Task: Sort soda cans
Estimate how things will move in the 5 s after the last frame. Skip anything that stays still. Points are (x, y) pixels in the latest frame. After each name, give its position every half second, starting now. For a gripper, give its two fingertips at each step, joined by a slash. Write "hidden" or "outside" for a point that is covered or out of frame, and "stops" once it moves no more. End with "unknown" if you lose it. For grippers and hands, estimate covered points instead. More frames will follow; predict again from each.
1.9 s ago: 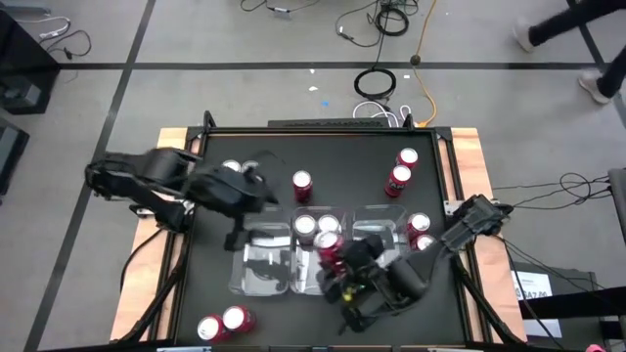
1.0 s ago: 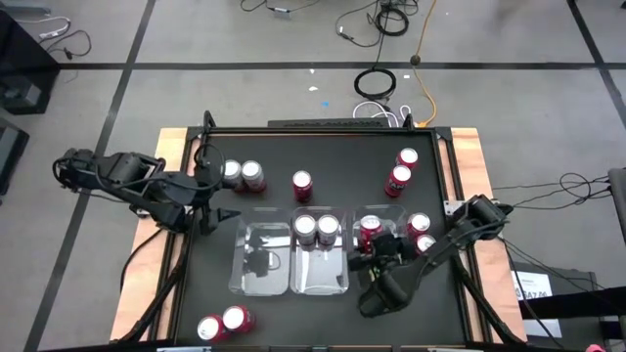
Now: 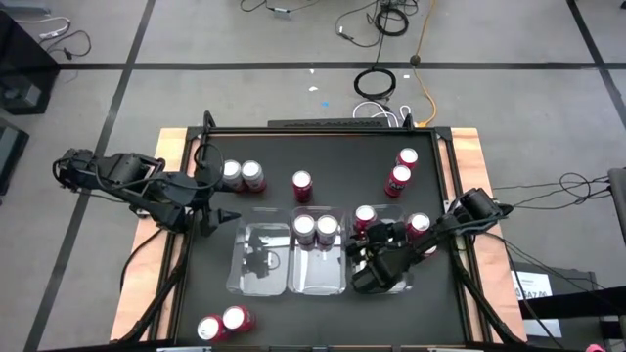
dark red soda can: (365, 221) (365, 224) (365, 224) (362, 225) (364, 230) (366, 236) (368, 242) stops
robot's right gripper: (355, 224)/(374, 218) (356, 228)/(375, 221) (356, 228)/(375, 221) (354, 229)/(377, 220) (356, 233)/(379, 222) (359, 240)/(381, 229) (361, 238)/(383, 225) (375, 253)/(397, 245) (376, 270)/(393, 264) (375, 271)/(387, 266) (374, 261)/(378, 260)

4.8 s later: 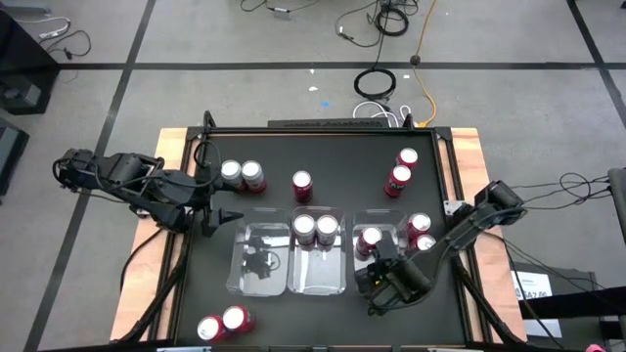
dark red soda can: (368, 242) (368, 242) (368, 239) (368, 232) stops
robot's left gripper: (241, 190)/(244, 215) (241, 190)/(244, 216) (241, 191)/(244, 216) (241, 191)/(244, 216) (241, 191)/(244, 216) (241, 188)/(245, 213) (243, 189)/(247, 214) (246, 186)/(246, 216) (249, 183)/(250, 214) (249, 176)/(253, 207) (250, 179)/(258, 203)
robot's right gripper: (373, 267)/(382, 264) (375, 261)/(376, 261) (368, 254)/(368, 254) (366, 243)/(366, 243) (367, 263)/(367, 263) (367, 291)/(367, 291) (355, 305)/(355, 305) (350, 302)/(350, 302) (347, 294)/(347, 294) (344, 286)/(344, 286) (361, 278)/(361, 278)

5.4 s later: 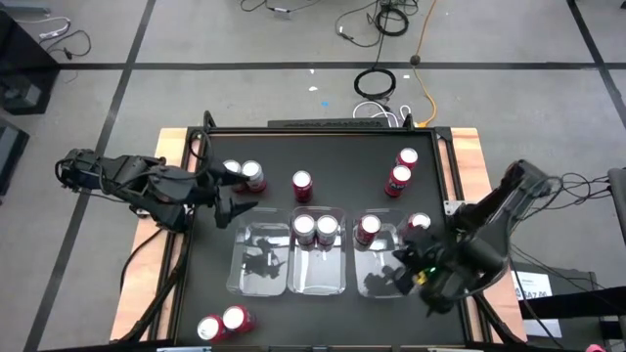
silver and pink soda can: (234, 176) (234, 176) (234, 176) (234, 176) (234, 176) (232, 175) (230, 174) (228, 169) (225, 142) (265, 185) (301, 228)
robot's left gripper: (252, 179)/(259, 202) (243, 170)/(252, 192) (232, 146)/(239, 168) (233, 148)/(238, 169) (228, 145)/(235, 166) (230, 159)/(237, 179) (228, 162)/(236, 179) (218, 159)/(227, 174) (213, 135)/(227, 148) (256, 156)/(264, 172) (295, 220)/(298, 241)

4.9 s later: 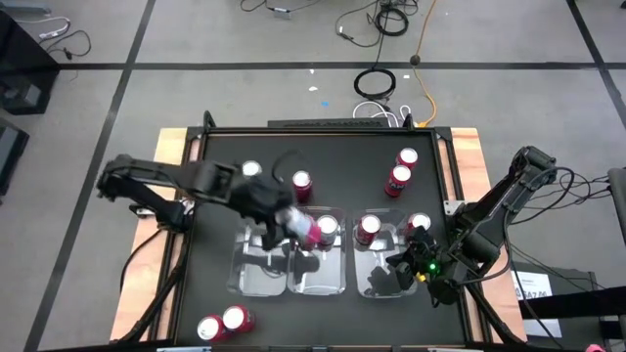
silver and pink soda can: (301, 227) (303, 236) (304, 246) (305, 253) stops
robot's left gripper: (293, 213)/(297, 234) (299, 241)/(305, 261) (296, 241)/(304, 261) (299, 240)/(308, 260) (302, 240)/(310, 259) (298, 239)/(307, 259) (296, 239)/(305, 262) (303, 217)/(307, 244) (264, 147)/(271, 174) (239, 135)/(254, 155) (246, 142)/(260, 162)
robot's right gripper: (386, 260)/(386, 260) (385, 261)/(385, 261) (384, 263)/(384, 263) (384, 263)/(384, 263) (387, 269)/(387, 269) (383, 276)/(383, 276) (382, 278)/(382, 278) (379, 270)/(379, 270) (377, 265)/(377, 265) (374, 260)/(374, 260) (373, 258)/(373, 258)

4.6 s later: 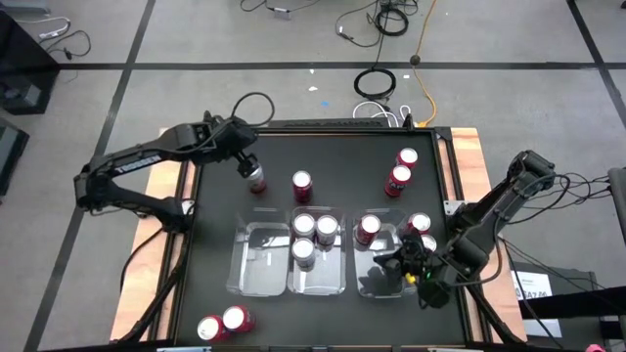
silver and pink soda can: (253, 176) (253, 176) (253, 176) (252, 176) (262, 170) (293, 186) (318, 220) (325, 243) (326, 256) stops
robot's left gripper: (239, 135)/(254, 155) (251, 150)/(263, 170) (246, 155)/(258, 174) (247, 161)/(258, 177) (252, 159)/(262, 172) (287, 169)/(294, 184) (315, 210)/(319, 231) (327, 232)/(331, 254) (327, 240)/(331, 261) (327, 241)/(332, 265) (328, 241)/(333, 266)
robot's right gripper: (374, 259)/(374, 259) (373, 258)/(373, 258) (373, 259)/(373, 259) (373, 259)/(373, 259) (373, 259)/(373, 259) (375, 265)/(375, 265) (379, 274)/(379, 274) (383, 280)/(383, 280) stops

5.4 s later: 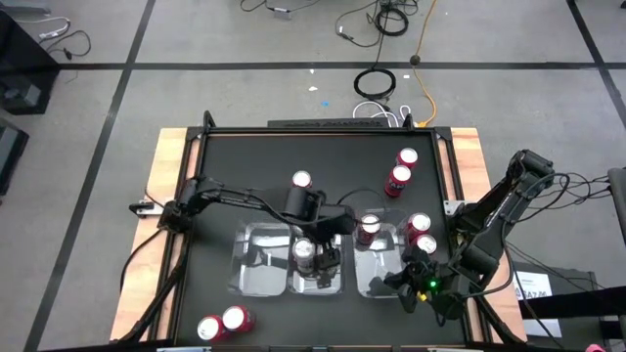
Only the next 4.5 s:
robot's left gripper: (329, 232)/(334, 257) (292, 224)/(296, 253) (281, 217)/(281, 247) (243, 214)/(238, 241) (230, 209)/(223, 231) (237, 213)/(236, 234) (242, 233)/(244, 260) (248, 254)/(253, 280) (249, 272)/(257, 296) (218, 289)/(233, 310)
robot's right gripper: (384, 283)/(384, 283) (382, 280)/(382, 280) (355, 283)/(355, 283) (291, 276)/(291, 276) (290, 274)/(290, 274) (333, 268)/(333, 268) (342, 274)/(342, 274) (363, 285)/(363, 285) (393, 270)/(393, 270) (389, 278)/(389, 278)

